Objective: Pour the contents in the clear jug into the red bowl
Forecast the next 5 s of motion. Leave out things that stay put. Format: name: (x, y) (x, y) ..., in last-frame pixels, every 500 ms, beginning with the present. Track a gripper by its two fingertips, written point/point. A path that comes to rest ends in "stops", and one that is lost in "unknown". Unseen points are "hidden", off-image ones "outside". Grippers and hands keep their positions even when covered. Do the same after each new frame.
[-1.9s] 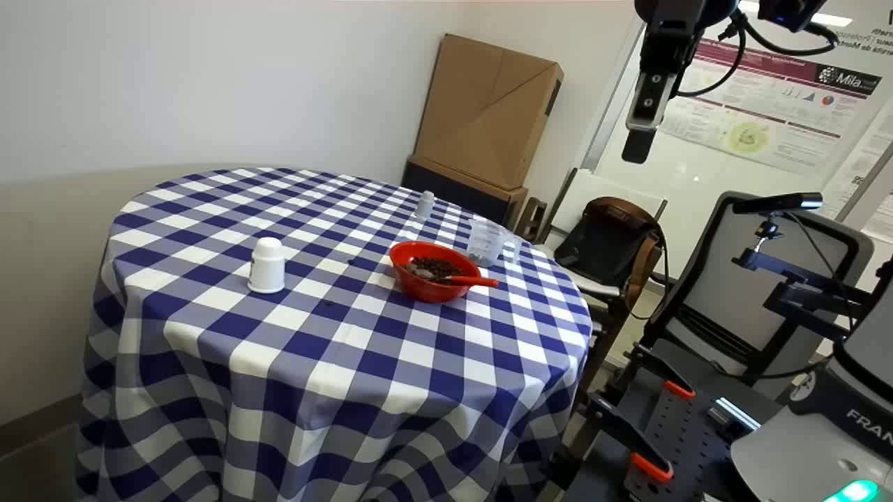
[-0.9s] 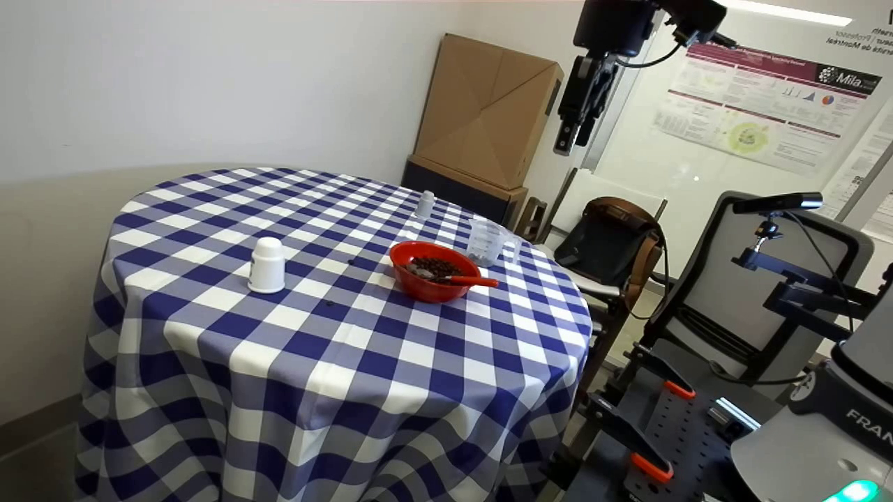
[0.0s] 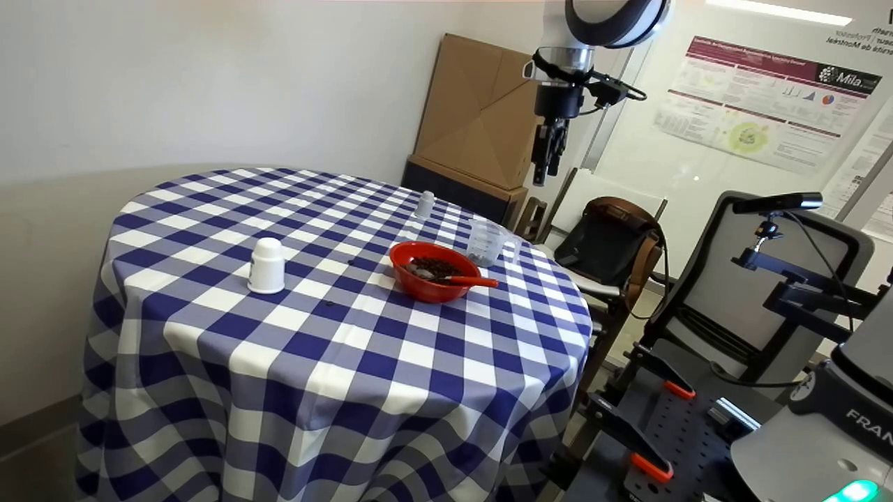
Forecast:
gripper: (551, 174)/(538, 185) (534, 190)/(523, 201) (517, 214)/(505, 225) (519, 226)/(507, 237) (514, 238)/(504, 249) (509, 244)/(504, 249) stops

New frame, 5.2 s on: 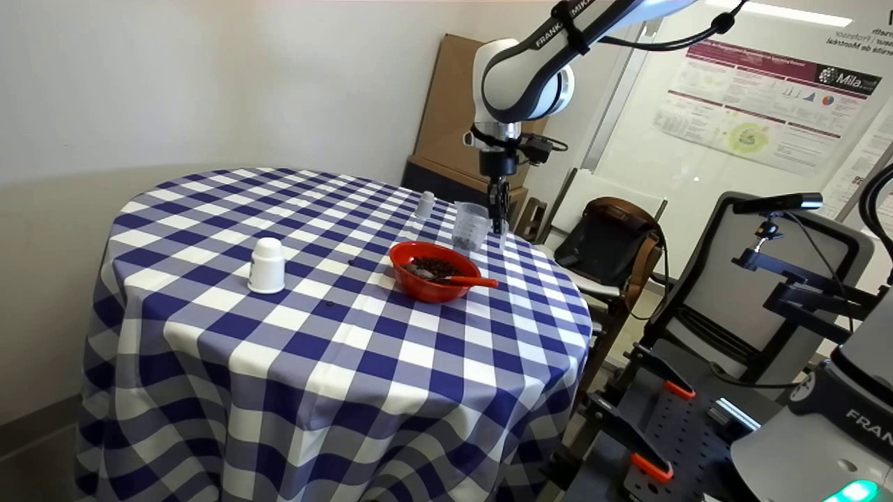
clear plastic jug: (473, 227) (464, 195) (462, 189) (464, 190) (467, 195) hidden hidden hidden hidden hidden hidden
gripper: (501, 230)/(499, 234) (493, 191)/(492, 198) (491, 174)/(493, 185) (497, 171)/(501, 185) (499, 175)/(504, 189) (494, 172)/(501, 185) (483, 152)/(489, 165) (478, 142)/(486, 155) (476, 128)/(483, 141) (479, 121)/(487, 134) (483, 116)/(491, 129)

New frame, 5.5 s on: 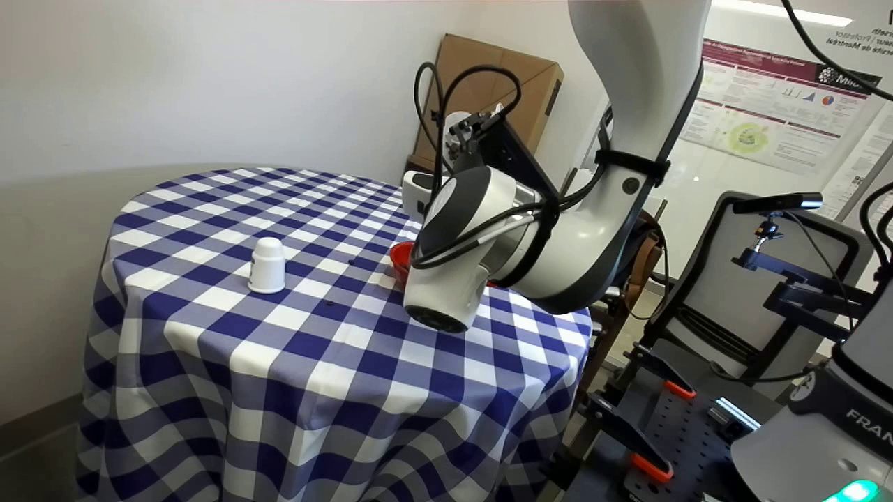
gripper: (486, 113)/(494, 125) (489, 112)/(497, 124) (490, 111)/(498, 123) (489, 112)/(497, 124) (487, 111)/(496, 123) (488, 112)/(497, 123) (496, 122)/(504, 134) (501, 146)/(507, 160) (503, 156)/(506, 170) (512, 151)/(511, 165) (519, 167)/(515, 178)

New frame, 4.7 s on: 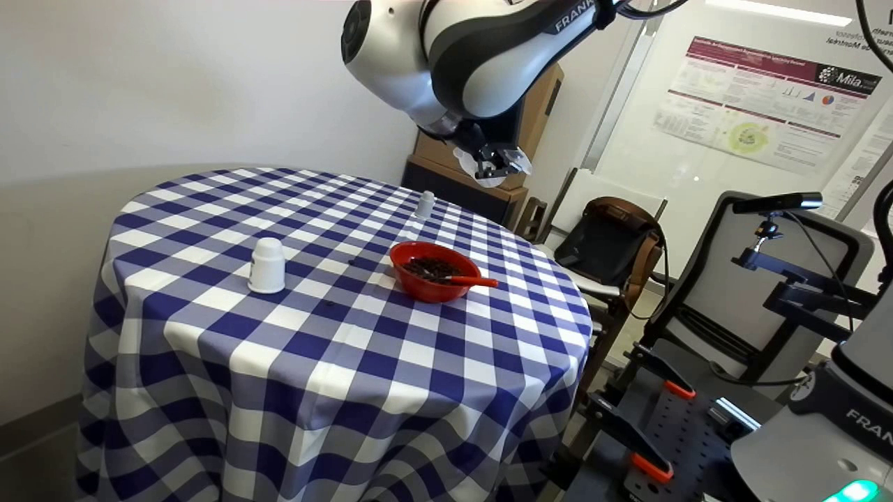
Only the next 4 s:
clear plastic jug: (487, 162) (490, 173) (493, 185) (494, 202) (495, 221) (495, 241) (494, 251) stops
gripper: (517, 154)/(514, 167) (518, 177)/(513, 188) (523, 189)/(515, 195) (517, 205)/(509, 209) (519, 225)/(511, 228) (522, 244)/(514, 246) (520, 259)/(513, 260) (525, 259)/(509, 262) (520, 227)/(495, 230)

